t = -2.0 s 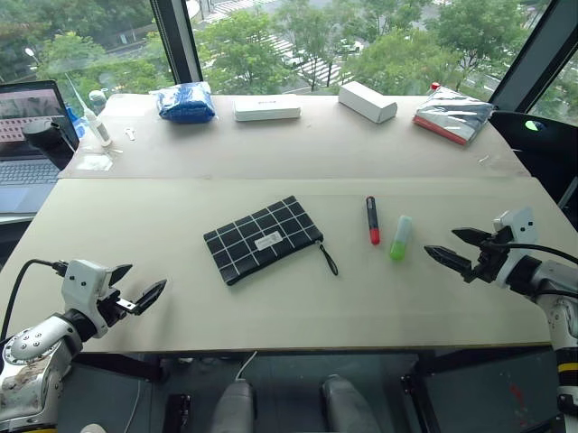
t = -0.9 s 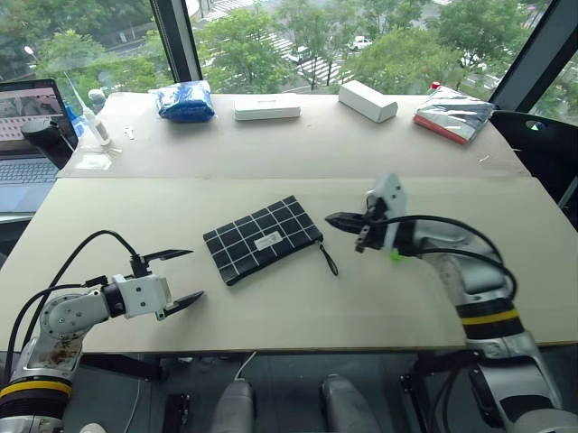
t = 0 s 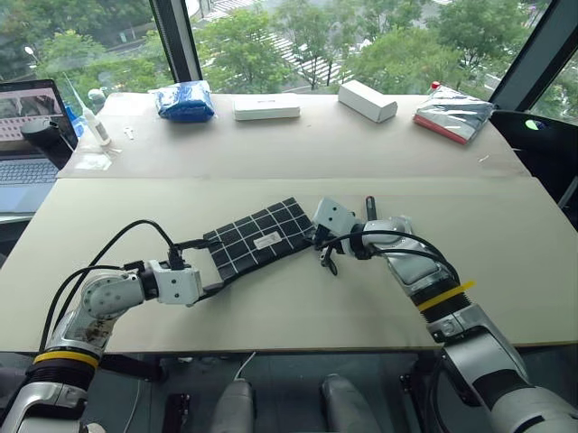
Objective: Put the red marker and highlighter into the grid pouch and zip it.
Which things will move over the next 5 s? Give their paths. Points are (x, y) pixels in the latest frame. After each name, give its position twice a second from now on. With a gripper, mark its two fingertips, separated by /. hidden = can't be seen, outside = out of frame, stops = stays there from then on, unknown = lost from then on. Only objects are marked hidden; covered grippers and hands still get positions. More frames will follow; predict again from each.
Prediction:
black grid pouch: (264, 240) (264, 241) (262, 236) (263, 229) (265, 219) (266, 211) (266, 210) (267, 209) (268, 208) stops
left gripper: (222, 242)/(231, 281) (242, 241)/(247, 280) (245, 255)/(247, 265) (246, 250)/(248, 255) (247, 238)/(250, 244) (247, 229)/(252, 235) (247, 227)/(251, 233) (246, 224)/(251, 230) (246, 223)/(251, 228) (248, 222)/(252, 227) (253, 220)/(257, 226)
right gripper: (305, 236)/(303, 240) (304, 237)/(302, 242) (305, 238)/(302, 243) (310, 226)/(303, 236) (317, 210)/(306, 221) (327, 187)/(312, 198) (324, 190)/(310, 202) (322, 194)/(307, 205) (312, 204)/(306, 207) (303, 206)/(300, 209) (275, 223)/(272, 227)

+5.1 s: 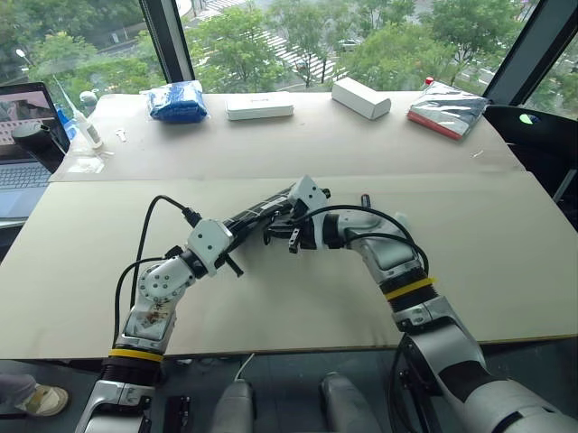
black grid pouch: (273, 208) (274, 207) (277, 210) (279, 207) (275, 207) (274, 208) (276, 210) (280, 215) stops
green highlighter: (400, 238) (400, 238) (400, 238) (400, 238) (404, 238) (408, 223) (384, 172) (343, 203) (347, 215) (341, 215) (316, 220)
left gripper: (254, 220)/(258, 226) (256, 221)/(261, 226) (259, 224)/(264, 230) (263, 223)/(267, 229) (262, 226)/(266, 231) (261, 227)/(266, 232) (262, 228)/(266, 233) (262, 230)/(266, 235) (262, 230)/(267, 235) (264, 231)/(269, 236) (265, 234)/(270, 239)
right gripper: (268, 227)/(266, 231) (296, 209)/(285, 228) (381, 202)/(358, 216) (415, 220)/(389, 226) (415, 231)/(394, 235) (411, 221)/(399, 225) (389, 168)/(375, 177) (345, 193)/(338, 208) (346, 206)/(341, 222) (339, 206)/(335, 222) (312, 210)/(308, 227)

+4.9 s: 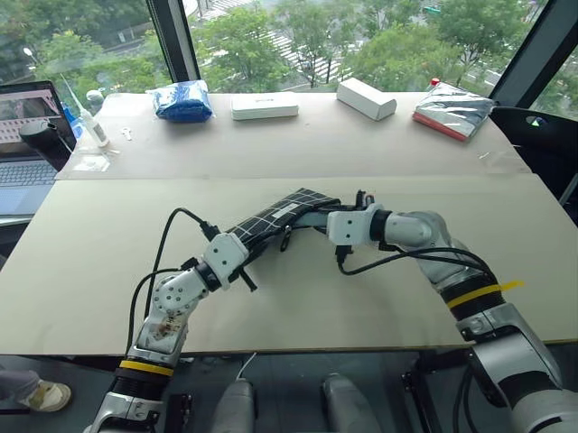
black grid pouch: (283, 216) (283, 220) (283, 219) (284, 218) (284, 217) (284, 217) (284, 217) (289, 219) (295, 222) stops
red and black marker: (372, 220) (372, 220) (372, 220) (372, 220) (372, 220) (370, 219) (372, 217) (370, 198) (353, 214) (352, 218) (311, 223)
green highlighter: (321, 220) (299, 222) hidden hidden hidden hidden hidden hidden hidden hidden hidden
right gripper: (316, 209)/(312, 226) (294, 212)/(289, 231) (327, 202)/(315, 218) (360, 192)/(342, 205) (385, 209)/(363, 213) (382, 216)/(360, 220) (376, 217)/(368, 220) (374, 194)/(370, 205) (356, 208)/(353, 220) (355, 212)/(352, 224) (313, 213)/(311, 229)

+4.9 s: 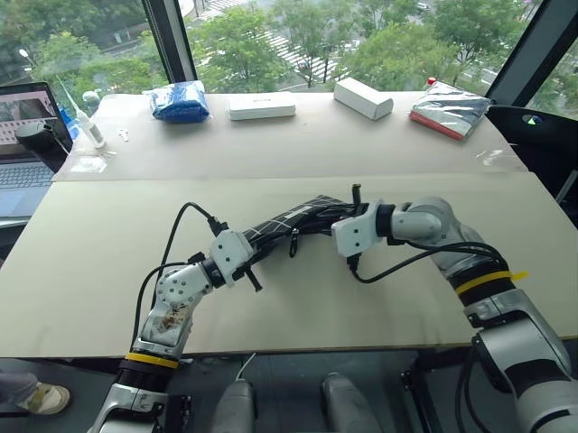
right gripper: (315, 216)/(313, 228) (305, 204)/(301, 232) (377, 209)/(369, 231) (310, 237)/(300, 255) (295, 253)/(286, 270) (308, 254)/(301, 268) (300, 246)/(295, 255) (292, 237)/(290, 242) (328, 236)/(326, 239) (371, 222)/(365, 227) (386, 219)/(367, 234)

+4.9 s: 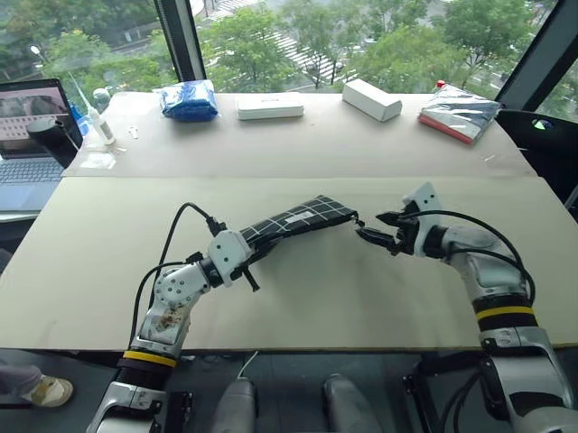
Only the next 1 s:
black grid pouch: (296, 222) (323, 239) (324, 246)
left gripper: (278, 234)/(282, 239) (294, 241)/(295, 246) (284, 237)/(291, 261)
right gripper: (376, 216)/(356, 231) (427, 227)/(409, 248) (432, 228)/(414, 250)

